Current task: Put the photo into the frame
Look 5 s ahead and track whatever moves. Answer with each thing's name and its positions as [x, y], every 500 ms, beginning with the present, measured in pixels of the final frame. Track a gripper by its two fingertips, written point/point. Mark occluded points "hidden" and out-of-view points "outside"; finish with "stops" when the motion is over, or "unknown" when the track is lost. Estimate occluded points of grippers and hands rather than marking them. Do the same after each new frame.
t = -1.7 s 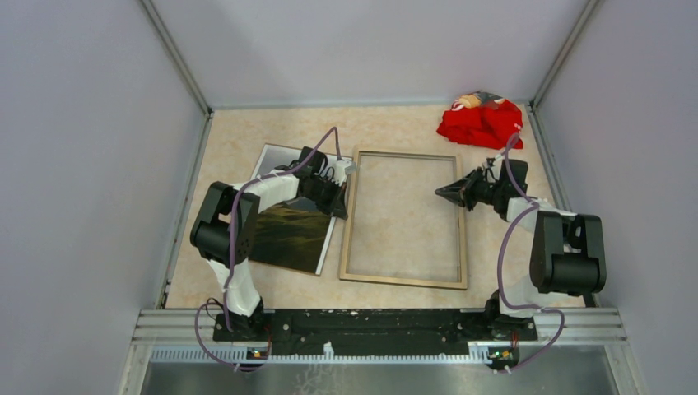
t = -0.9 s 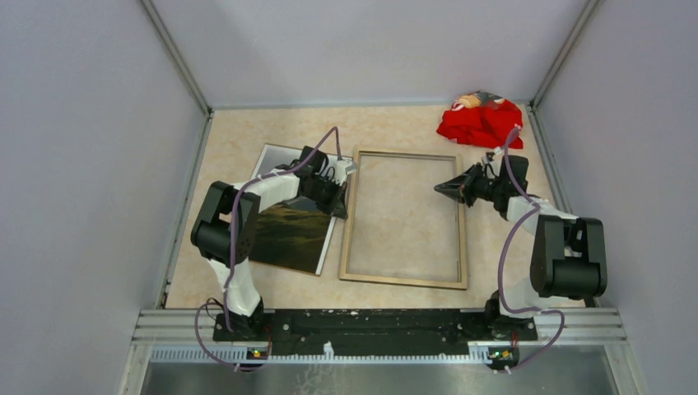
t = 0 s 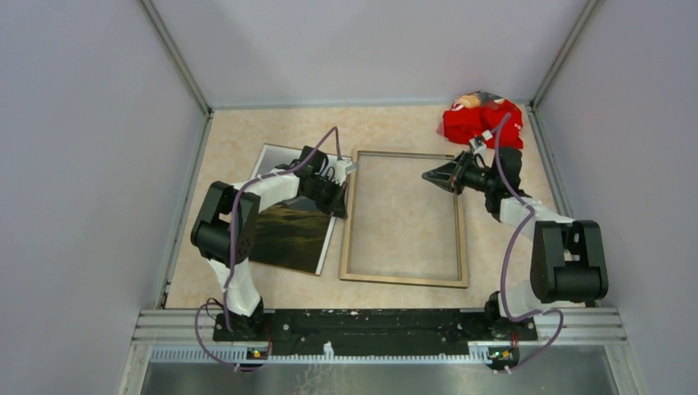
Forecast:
clear glazing sheet: [404, 212] [404, 213] [404, 215] [405, 216] [405, 216] [405, 216] [405, 216] [406, 217] [408, 218] [414, 219] [415, 219]
robot's left gripper: [347, 217]/[347, 217] [347, 218]/[347, 218] [347, 217]/[347, 217] [347, 218]/[347, 218] [347, 218]/[347, 218] [348, 218]/[348, 218] [348, 218]/[348, 218] [348, 218]/[348, 218] [348, 218]/[348, 218] [354, 219]/[354, 219] [320, 189]/[330, 193]
robot's right gripper: [422, 175]/[422, 175] [423, 179]/[423, 179] [427, 184]/[427, 184] [431, 192]/[431, 192] [428, 189]/[428, 189] [424, 189]/[437, 199] [428, 192]/[447, 203] [434, 198]/[456, 208] [440, 196]/[464, 206] [445, 199]/[468, 212] [408, 185]/[433, 194]

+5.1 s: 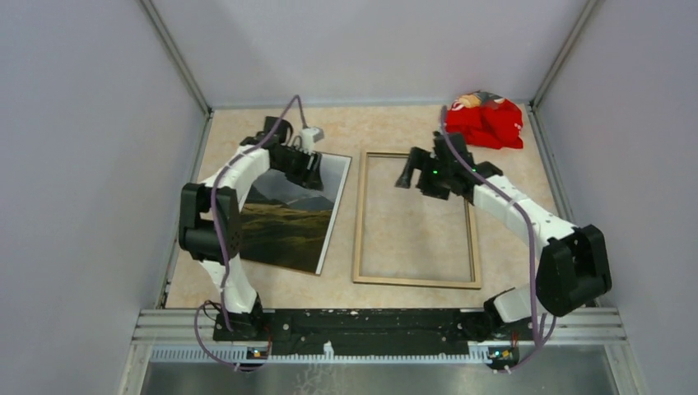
landscape photo: [289, 207] [289, 207] [289, 207] [291, 206] [292, 206] [291, 203] [293, 205] [294, 205] [296, 206] [298, 206] [304, 205]
brown backing board: [289, 207] [289, 207] [289, 207] [291, 206] [292, 206] [291, 203] [293, 205] [294, 205] [296, 206] [298, 206] [304, 205]
robot's left gripper: [313, 184]/[323, 189] [225, 173]/[245, 176] [218, 187]/[237, 190] [229, 183]/[247, 188] [231, 182]/[248, 187] [231, 182]/[248, 187] [232, 183]/[248, 188] [232, 183]/[248, 188] [236, 182]/[252, 187] [235, 183]/[252, 188] [244, 180]/[260, 186]
robot's right gripper: [398, 184]/[423, 192] [313, 192]/[338, 195] [317, 205]/[342, 208] [319, 198]/[343, 204] [318, 198]/[342, 204] [316, 195]/[340, 197] [318, 203]/[342, 202] [318, 203]/[342, 201] [309, 202]/[334, 199] [329, 199]/[353, 202] [335, 192]/[359, 196]

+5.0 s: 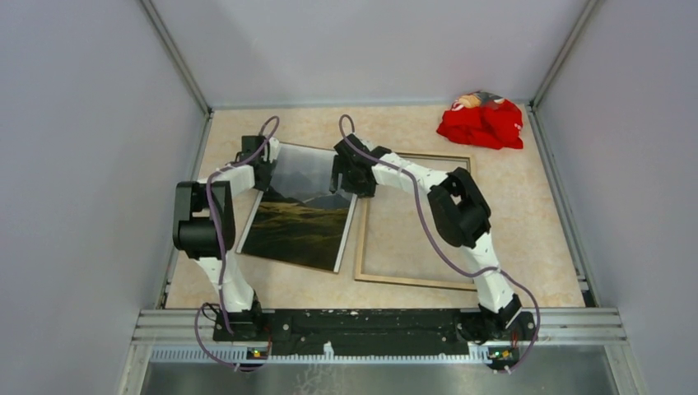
landscape photo: [304, 205] [299, 205] [290, 207] stops
brown backing board: [304, 205] [299, 205] [290, 207] stops
robot's left gripper: [245, 180]/[260, 186] [246, 176]/[262, 181] [233, 172]/[250, 177] [227, 155]/[244, 160] [237, 152]/[254, 157] [245, 155]/[261, 160] [263, 163]/[280, 169] [236, 161]/[253, 166] stops
robot's right gripper: [335, 192]/[360, 196] [326, 188]/[348, 195] [325, 188]/[347, 196] [333, 177]/[355, 185] [331, 175]/[353, 184] [328, 175]/[349, 184] [327, 175]/[346, 185] [328, 176]/[345, 186] [324, 181]/[342, 189] [323, 182]/[341, 189] [321, 179]/[338, 186]

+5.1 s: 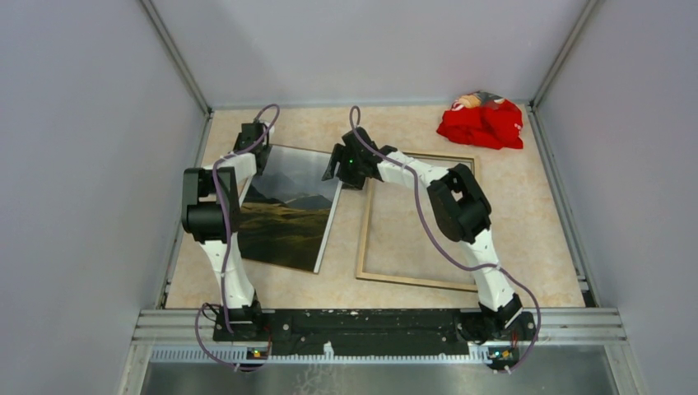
landscape photo: [289, 206] [289, 206] [289, 206] [288, 206] [288, 206] [286, 205] [285, 205] [287, 206] [290, 205] [304, 201] [320, 200]
robot's right gripper: [323, 180]/[341, 187] [325, 181]/[343, 188] [323, 181]/[340, 188] [322, 180]/[339, 187] [322, 180]/[339, 188] [318, 180]/[336, 186] [310, 177]/[328, 183] [321, 181]/[337, 187] [320, 177]/[332, 182] [323, 181]/[323, 181] [361, 150]/[361, 150]

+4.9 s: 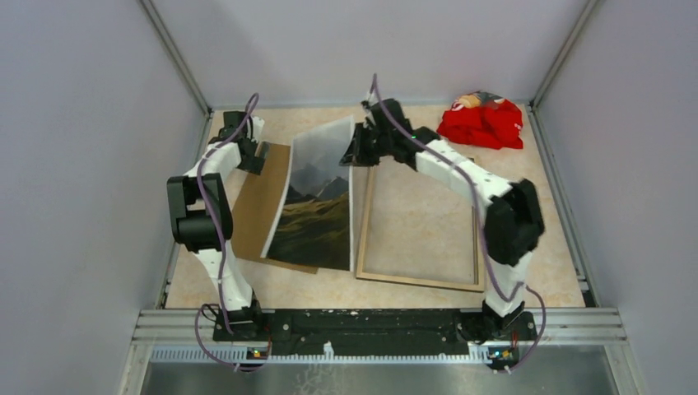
landscape photo: [315, 199] [345, 207] [375, 214] [405, 222] [410, 222] [416, 223] [421, 225] [424, 223] [425, 222] stops
robot's left gripper: [227, 162]/[254, 171] [234, 169]/[261, 178] [235, 176]/[261, 185] stops
robot's right gripper: [343, 162]/[343, 162] [465, 143]/[465, 143] [391, 185]/[391, 185] [364, 179]/[364, 179] [376, 180]/[376, 180] [400, 178]/[400, 178] [428, 172]/[428, 172] [425, 168]/[425, 168] [417, 169]/[418, 169] [412, 168]/[413, 168] [416, 177]/[416, 177]

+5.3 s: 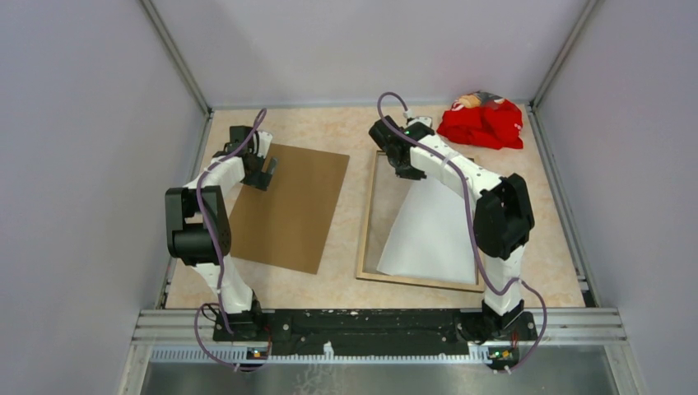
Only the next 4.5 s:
robot's left gripper: [235, 177]/[261, 186] [235, 177]/[261, 186] [235, 176]/[261, 186] [234, 176]/[260, 186] [234, 176]/[260, 186] [234, 176]/[260, 186] [235, 176]/[261, 186] [200, 163]/[229, 173] [202, 180]/[229, 189] [221, 177]/[246, 187]
robot's right gripper: [419, 176]/[419, 176] [410, 180]/[420, 181] [390, 179]/[419, 182] [383, 185]/[413, 188] [383, 183]/[412, 188] [381, 186]/[409, 193] [377, 186]/[404, 192] [324, 184]/[352, 188] [326, 204]/[353, 210] [314, 196]/[339, 206]

